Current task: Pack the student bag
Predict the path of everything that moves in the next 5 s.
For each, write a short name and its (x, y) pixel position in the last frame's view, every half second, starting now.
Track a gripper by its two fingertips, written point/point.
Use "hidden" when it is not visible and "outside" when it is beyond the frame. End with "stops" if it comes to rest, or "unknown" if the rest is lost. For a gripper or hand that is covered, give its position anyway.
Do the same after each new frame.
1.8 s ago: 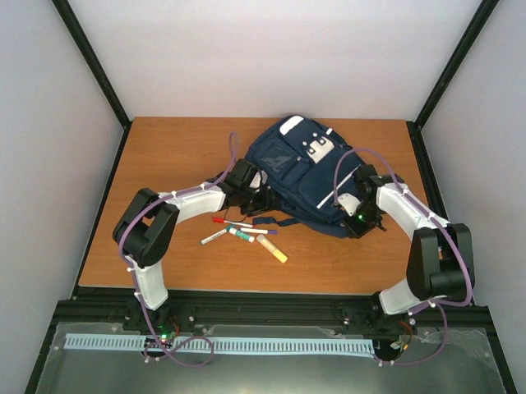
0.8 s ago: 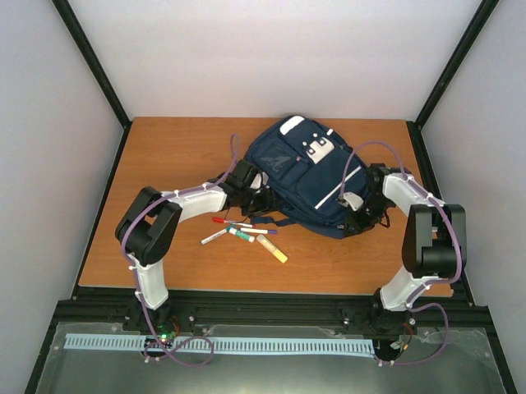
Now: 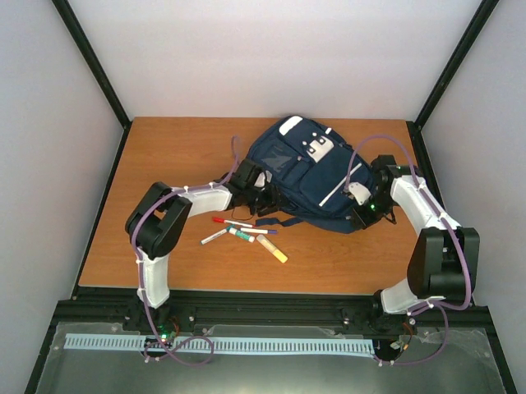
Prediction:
robot's left gripper: (279, 209)/(289, 204) (283, 203)/(284, 202) (282, 202)/(283, 201) (280, 202)/(281, 202) (273, 177)/(282, 174) (265, 182)/(281, 175) (289, 213)/(305, 207) (297, 214)/(304, 210) (301, 213)/(302, 213) (302, 212)/(303, 212) (297, 214)/(297, 214)
robot's right gripper: (353, 225)/(353, 225) (363, 225)/(363, 225) (376, 218)/(376, 218) (380, 211)/(380, 211) (346, 225)/(346, 225) (335, 219)/(335, 219) (323, 220)/(323, 220) (324, 225)/(324, 225) (342, 223)/(342, 223) (358, 219)/(358, 219) (375, 210)/(375, 210)

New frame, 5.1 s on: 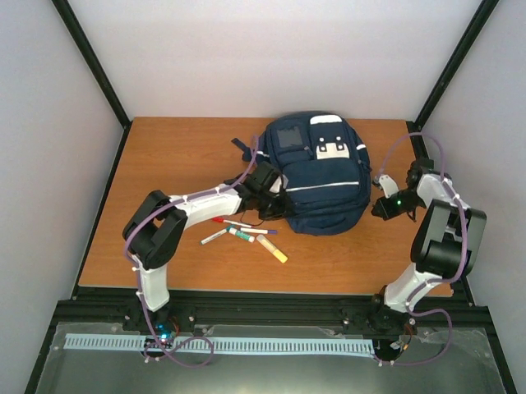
robot's left gripper: (292, 213)/(292, 213) (262, 198)/(275, 194) (267, 225)/(283, 219) (288, 227)/(301, 221) (302, 231)/(306, 230) (306, 225)/(306, 225) (305, 224)/(306, 224) (304, 225)/(305, 225) (305, 225)/(305, 225) (296, 226)/(308, 226) (259, 185)/(287, 189)
robot's right gripper: (374, 213)/(374, 213) (355, 221)/(355, 221) (354, 221)/(354, 221) (353, 221)/(353, 221) (352, 223)/(352, 223) (366, 219)/(366, 219) (373, 211)/(373, 211) (375, 201)/(375, 201) (375, 198)/(375, 198) (388, 189)/(398, 188) (366, 177)/(393, 164)

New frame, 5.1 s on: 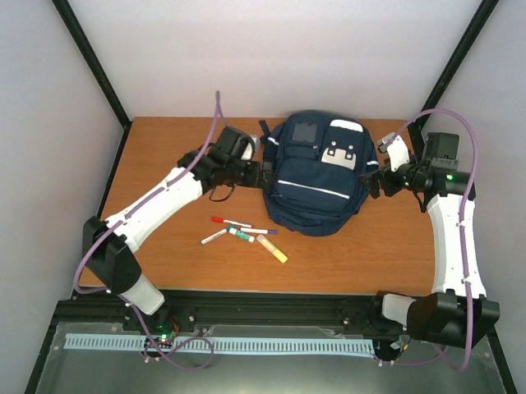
navy blue backpack: (318, 172) (318, 172) (318, 172) (318, 172) (318, 172) (318, 172) (318, 172) (318, 172) (330, 177) stops
robot's left gripper: (245, 175)/(274, 178) (215, 178)/(246, 183) (201, 179)/(232, 185) (182, 161)/(217, 162) (178, 166)/(213, 166) (237, 169)/(261, 167) (241, 179)/(264, 176) (238, 182)/(261, 179) (227, 185)/(252, 182) (219, 188)/(246, 187) (221, 208)/(246, 206)
robot's right gripper: (359, 178)/(385, 163) (341, 199)/(361, 184) (337, 199)/(353, 184) (343, 179)/(364, 164) (353, 182)/(376, 168) (372, 168)/(385, 167) (373, 163)/(380, 164) (376, 169)/(376, 169) (389, 185)/(392, 186) (392, 186)/(405, 183) (340, 207)/(348, 198)

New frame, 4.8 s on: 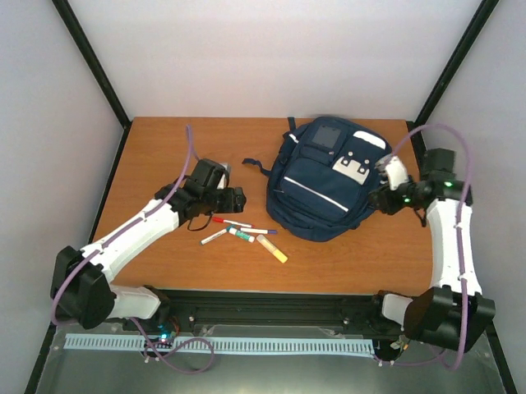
robot's left gripper: (220, 200)/(245, 199) (221, 215)/(246, 212) (219, 219)/(244, 215) (219, 221)/(244, 218) (215, 228)/(239, 225) (213, 238)/(234, 234) (203, 229)/(220, 230) (207, 225)/(224, 231) (209, 228)/(222, 233) (215, 232)/(223, 236) (216, 239)/(219, 239)
robot's right gripper: (368, 197)/(379, 190) (323, 211)/(330, 200) (313, 209)/(319, 197) (320, 186)/(320, 186) (322, 172)/(322, 172) (320, 178)/(320, 178) (317, 182)/(317, 182) stops

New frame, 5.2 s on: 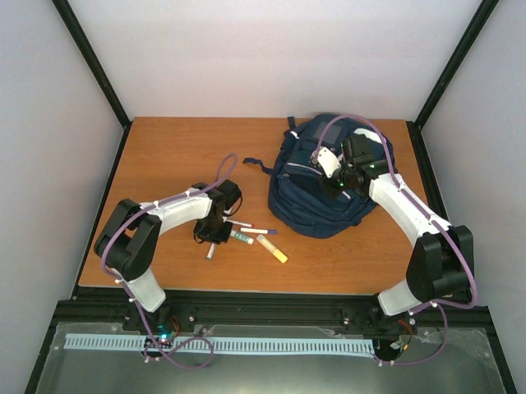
white marker with green cap: (215, 244) (254, 209) (296, 189) (310, 177) (323, 176) (327, 176) hidden hidden hidden hidden hidden
robot's left gripper: (213, 241)/(216, 242) (249, 212)/(252, 212) (296, 188)/(298, 187) (312, 176)/(314, 174) (310, 176)/(317, 166) (286, 203)/(297, 199) (235, 233)/(250, 232) (214, 226)/(231, 223) (223, 233)/(240, 228) (231, 237)/(247, 234) (221, 243)/(237, 241)
robot's right gripper: (317, 183)/(317, 183) (317, 182)/(317, 182) (316, 167)/(316, 167) (314, 164)/(314, 164) (318, 161)/(318, 161) (319, 167)/(319, 167) (317, 175)/(317, 175) stops

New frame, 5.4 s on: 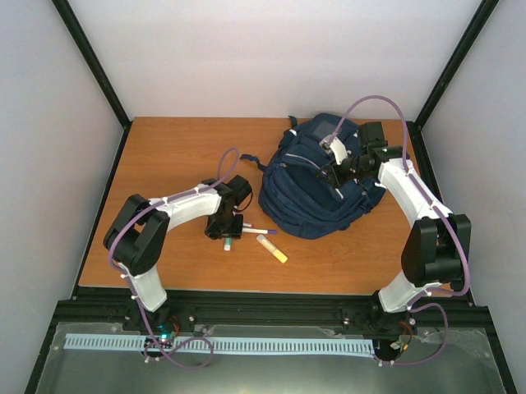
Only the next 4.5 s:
white and green glue stick: (228, 237) (227, 237) (225, 237) (239, 225) (240, 211) (238, 206) (245, 207) (251, 208) (271, 204) (301, 194)
robot's left gripper: (222, 237)/(235, 238) (221, 239)/(230, 240) (222, 240)/(228, 241) (233, 228)/(239, 228) (243, 216)/(248, 216) (232, 209)/(238, 210) (245, 208)/(251, 208) (249, 211)/(255, 212) (270, 208)/(274, 207) (308, 194)/(312, 193)
robot's right gripper: (315, 176)/(315, 176) (315, 176)/(315, 176) (315, 176)/(315, 176) (315, 176)/(315, 176) (321, 172)/(321, 172) (324, 175)/(324, 175) (324, 174)/(324, 174) (325, 176)/(325, 176) (324, 173)/(324, 173) (322, 165)/(322, 165)

